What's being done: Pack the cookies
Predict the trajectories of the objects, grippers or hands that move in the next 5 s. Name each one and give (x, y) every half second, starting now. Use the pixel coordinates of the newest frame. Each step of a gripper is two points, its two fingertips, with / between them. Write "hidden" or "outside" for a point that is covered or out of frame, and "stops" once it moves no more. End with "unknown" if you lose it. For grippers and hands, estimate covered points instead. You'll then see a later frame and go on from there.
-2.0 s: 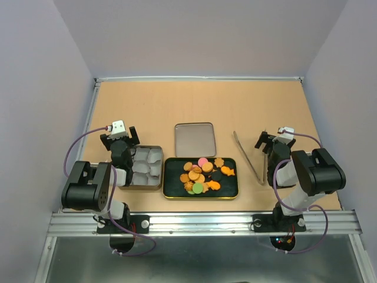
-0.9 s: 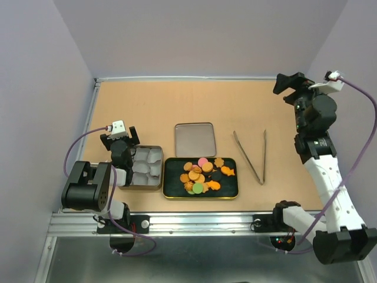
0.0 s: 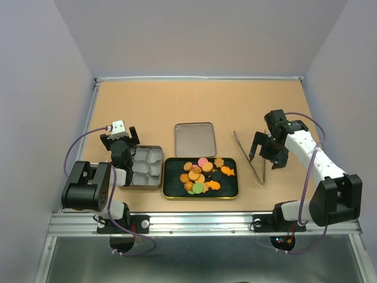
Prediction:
metal tongs: (254, 156) (255, 156) (255, 156) (255, 154) (254, 147) (250, 129) (223, 144) (204, 183) (196, 179) (195, 167) (199, 169)
robot's left gripper: (111, 134)/(130, 129) (111, 134)/(130, 129) (111, 134)/(130, 129) (111, 134)/(130, 129) (111, 134)/(130, 129) (100, 104)/(119, 95) (112, 111)/(129, 102) (111, 123)/(129, 114) (115, 128)/(133, 120) stops
robot's right gripper: (252, 161)/(272, 168) (248, 166)/(268, 171) (247, 165)/(266, 168) (249, 163)/(261, 164) (253, 161)/(256, 161) (254, 131)/(257, 132) (219, 151)/(221, 151) (205, 195)/(211, 194) (193, 184)/(201, 183) (194, 172)/(202, 171) (202, 167)/(211, 166)

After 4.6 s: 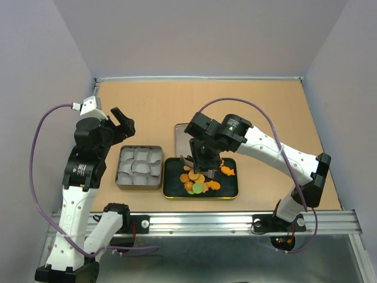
metal tongs: (197, 167) (200, 169) (201, 172) (199, 176) (194, 170) (171, 149) (149, 153) (142, 157) (139, 155) (150, 149) (164, 141)
round orange cookie: (188, 166) (188, 166) (188, 166) (187, 166) (181, 160) (153, 139) (130, 146) (123, 153) (127, 157) (129, 156) (131, 155)
robot's left gripper: (113, 128)/(132, 121) (114, 131)/(133, 123) (111, 135)/(131, 127) (111, 135)/(130, 128) (110, 135)/(130, 128) (108, 133)/(128, 126) (104, 128)/(124, 121) (101, 132)/(122, 125) stops
robot's right gripper: (196, 171)/(204, 170) (201, 169)/(210, 167) (200, 176)/(208, 175) (197, 179)/(205, 178) (197, 179)/(201, 178) (172, 153)/(176, 152) (150, 161)/(154, 160) (144, 164)/(149, 163) (141, 162)/(150, 160) (142, 157)/(151, 155) (157, 142)/(167, 140)

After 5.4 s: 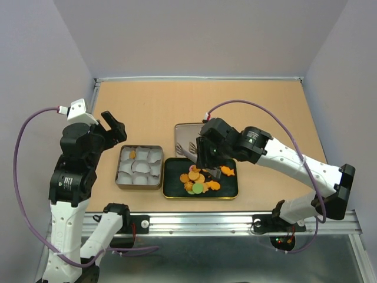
metal tongs: (198, 160) (208, 171) (210, 176) (207, 178) (206, 177) (205, 169) (187, 157) (178, 159) (194, 167) (195, 172) (194, 176)
round orange cookie: (196, 169) (196, 169) (196, 168) (197, 167) (196, 167) (196, 160) (184, 169) stops
robot's right gripper: (197, 165)/(207, 164) (213, 178)/(223, 177) (208, 180)/(218, 180) (205, 182)/(214, 182) (205, 182)/(213, 182) (204, 174)/(212, 173) (186, 163)/(193, 162) (178, 164)/(185, 162) (195, 173)/(204, 171) (194, 176)/(204, 173) (193, 179)/(203, 176)

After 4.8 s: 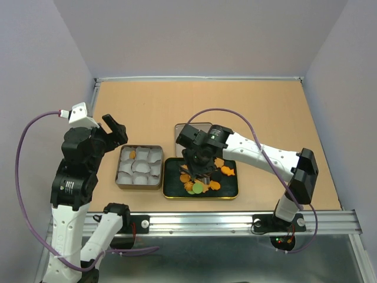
metal tongs: (194, 175) (192, 177) (191, 179) (186, 174) (173, 160) (161, 160) (152, 159) (151, 157) (172, 158) (206, 166) (218, 176)
round orange cookie: (184, 169) (182, 169) (181, 170) (174, 162) (161, 147) (149, 150) (141, 152) hidden (143, 157) stops
robot's left gripper: (103, 133)/(124, 126) (102, 136)/(124, 128) (102, 137)/(123, 129) (102, 137)/(124, 130) (102, 136)/(124, 129) (98, 134)/(120, 126) (97, 135)/(120, 127) (97, 135)/(120, 127) (98, 135)/(121, 127) (106, 131)/(128, 124) (112, 131)/(133, 124)
robot's right gripper: (193, 178)/(203, 175) (191, 180)/(201, 177) (189, 184)/(198, 181) (192, 185)/(195, 184) (169, 159)/(174, 158) (157, 163)/(161, 162) (153, 165)/(158, 163) (151, 163)/(160, 160) (167, 154)/(177, 150) (214, 174)/(224, 173) (218, 180)/(228, 179)

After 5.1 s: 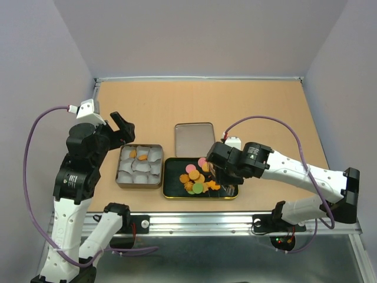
metal tongs: (220, 177) (216, 179) (214, 179) (213, 178) (212, 179) (208, 179) (205, 182) (203, 180) (199, 170) (182, 156) (166, 155)
round orange sandwich cookie: (207, 167) (206, 168) (204, 169) (203, 169) (202, 169) (201, 168) hidden hidden (187, 155) (170, 147) (151, 148)
robot's right gripper: (218, 182)/(228, 181) (214, 183)/(222, 182) (214, 181)/(218, 181) (211, 181)/(219, 180) (209, 183)/(218, 183) (204, 182)/(210, 182) (202, 186)/(210, 185) (202, 183)/(207, 183) (205, 179)/(210, 178) (179, 157)/(184, 156) (165, 160)/(169, 159)

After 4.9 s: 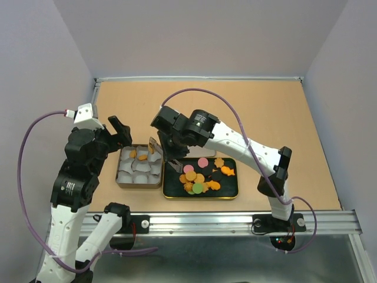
metal tongs: (166, 155) (166, 157) (166, 159) (168, 157) (192, 161) (210, 170) (209, 172) (208, 173) (208, 176) (209, 176) (192, 157)
round orange sandwich cookie: (151, 148) (152, 150) (154, 152) (156, 154) stops
round pink cookie: (203, 162) (203, 162) (203, 162) (203, 162) (203, 162) (203, 162) hidden hidden hidden hidden (177, 140)
robot's right gripper: (166, 160)/(170, 158) (162, 162)/(167, 160) (165, 164)/(169, 162) (167, 164)/(175, 161) (188, 158)/(198, 157) (211, 175)/(222, 174) (206, 177)/(217, 175) (204, 173)/(216, 172) (203, 176)/(215, 174) (207, 179)/(215, 177) (192, 164)/(200, 163)

